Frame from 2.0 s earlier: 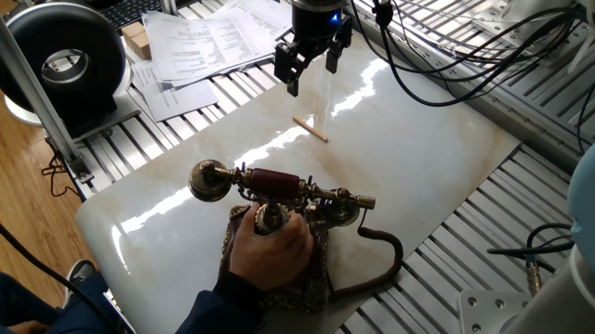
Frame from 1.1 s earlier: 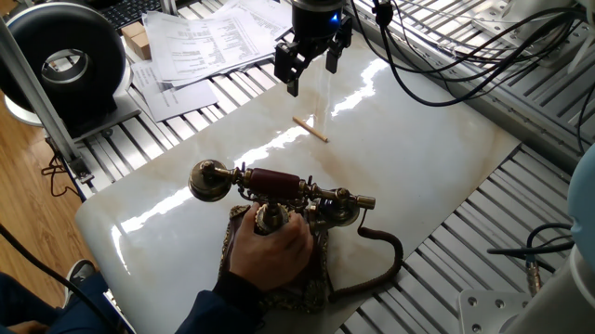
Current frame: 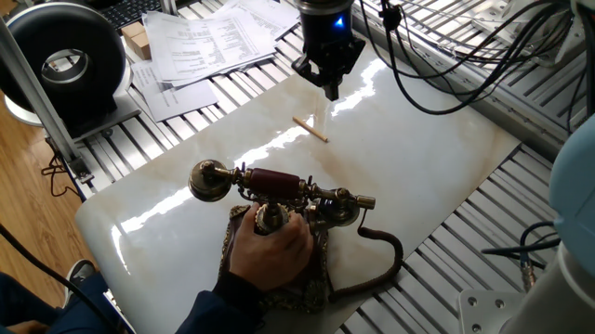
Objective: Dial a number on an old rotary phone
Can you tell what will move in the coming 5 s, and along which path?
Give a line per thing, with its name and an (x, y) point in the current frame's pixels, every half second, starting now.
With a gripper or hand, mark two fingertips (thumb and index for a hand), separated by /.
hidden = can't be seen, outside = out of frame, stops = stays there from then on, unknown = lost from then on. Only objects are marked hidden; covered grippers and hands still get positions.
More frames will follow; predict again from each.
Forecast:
gripper: (332, 98)/(332, 98) (336, 100)/(337, 99) (335, 84)/(336, 84) (341, 75)/(342, 75) (342, 77)/(342, 77) (340, 74)/(341, 74) (337, 70)/(338, 69) (332, 65)/(332, 65) (323, 73)/(330, 69) (314, 79)/(324, 73) (308, 84)/(318, 78)

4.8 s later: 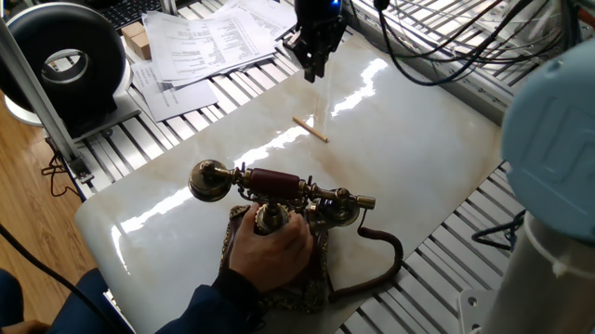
gripper: (309, 81)/(320, 75) (309, 91)/(318, 85) (311, 104)/(320, 98) (308, 110)/(316, 104) (306, 113)/(314, 107) (304, 116)/(312, 110) (302, 117)/(310, 112) (307, 115)/(314, 110) (306, 112)/(313, 106) (300, 108)/(307, 102) (296, 109)/(306, 102)

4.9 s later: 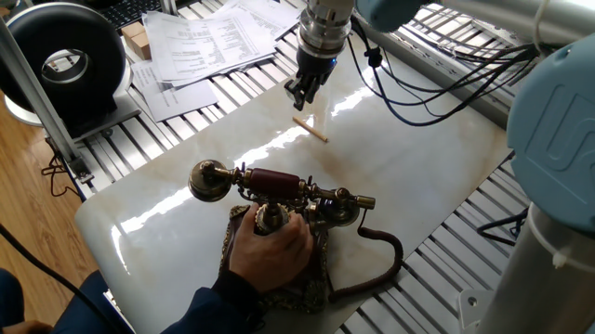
hand on the left: outside outside (25, 291)/(54, 298) (35, 203)/(78, 194) (42, 210)/(88, 203) (45, 211)/(90, 206) (47, 212)/(92, 207) (48, 212)/(93, 208) (50, 213)/(94, 209) (53, 215)/(96, 213) (56, 217)/(99, 217)
gripper: (296, 108)/(307, 101) (298, 118)/(308, 110) (305, 130)/(314, 122) (310, 135)/(319, 126) (311, 136)/(321, 127) (308, 133)/(318, 124) (306, 132)/(316, 124) (306, 132)/(315, 124) (306, 132)/(315, 124) (308, 132)/(315, 127) (313, 129)/(313, 129)

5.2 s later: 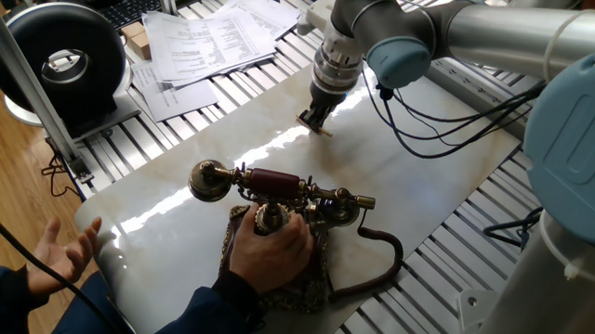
small wooden stick: (314, 126) (314, 101) (308, 99) (310, 103) (306, 108) (298, 110) (298, 110) (304, 109) (310, 99) (307, 96) (305, 93)
hand on the right: (256, 203)/(292, 212) (256, 203)/(292, 212) (256, 203)/(292, 212) (256, 203)/(292, 212) (256, 203)/(292, 212) (257, 203)/(292, 212) (259, 201)/(294, 210) (262, 199)/(297, 207) (264, 197)/(298, 205) stops
hand on the left: (56, 217)/(99, 218) (55, 218)/(97, 220) (46, 244)/(73, 263) (32, 290)/(57, 297) outside outside outside outside outside outside outside
gripper: (314, 128)/(315, 127) (317, 106)/(317, 105) (310, 101)/(310, 101) (316, 105)/(316, 104) (312, 107)/(312, 106) (304, 110)/(304, 109) (303, 107)/(303, 107) (309, 106)/(309, 105) (315, 94)/(314, 94) (313, 90)/(313, 90) (310, 88)/(310, 88)

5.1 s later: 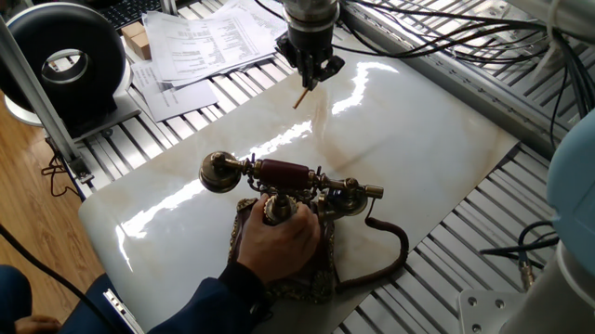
small wooden stick: (305, 93) (297, 98) (297, 95) (296, 91) (292, 92) (296, 92) (290, 106) (285, 113) (281, 127) (277, 137) (277, 141)
antique rotary telephone: (288, 224) (288, 224) (288, 224) (288, 224) (288, 224) (288, 224) (281, 220) (271, 221) (271, 221) (271, 221) (257, 222)
hand on the right: (266, 194)/(301, 204) (266, 194)/(301, 204) (266, 194)/(301, 204) (266, 194)/(301, 204) (266, 194)/(301, 204) (266, 194)/(300, 203) (262, 185)/(295, 199) (256, 185)/(287, 201) (252, 187)/(287, 200) (252, 187)/(287, 199) (237, 186)/(270, 199)
gripper: (310, 87)/(309, 87) (302, 94)/(301, 94) (302, 88)/(302, 87) (301, 83)/(300, 83) (296, 85)/(295, 85) (299, 85)/(298, 85) (294, 97)/(293, 97) (289, 107)/(289, 107) (284, 120)/(284, 120) (283, 128)/(282, 128) (283, 133)/(282, 132)

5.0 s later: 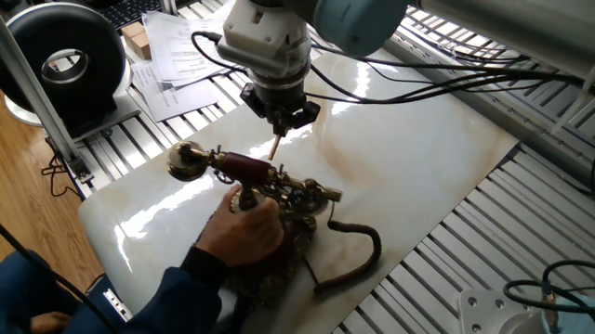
antique rotary telephone: (257, 222) (254, 219) (253, 215) (254, 204) stops
hand on the right: (237, 186)/(270, 199) (236, 182)/(267, 196) (234, 179)/(266, 193) (236, 169)/(268, 183) stops

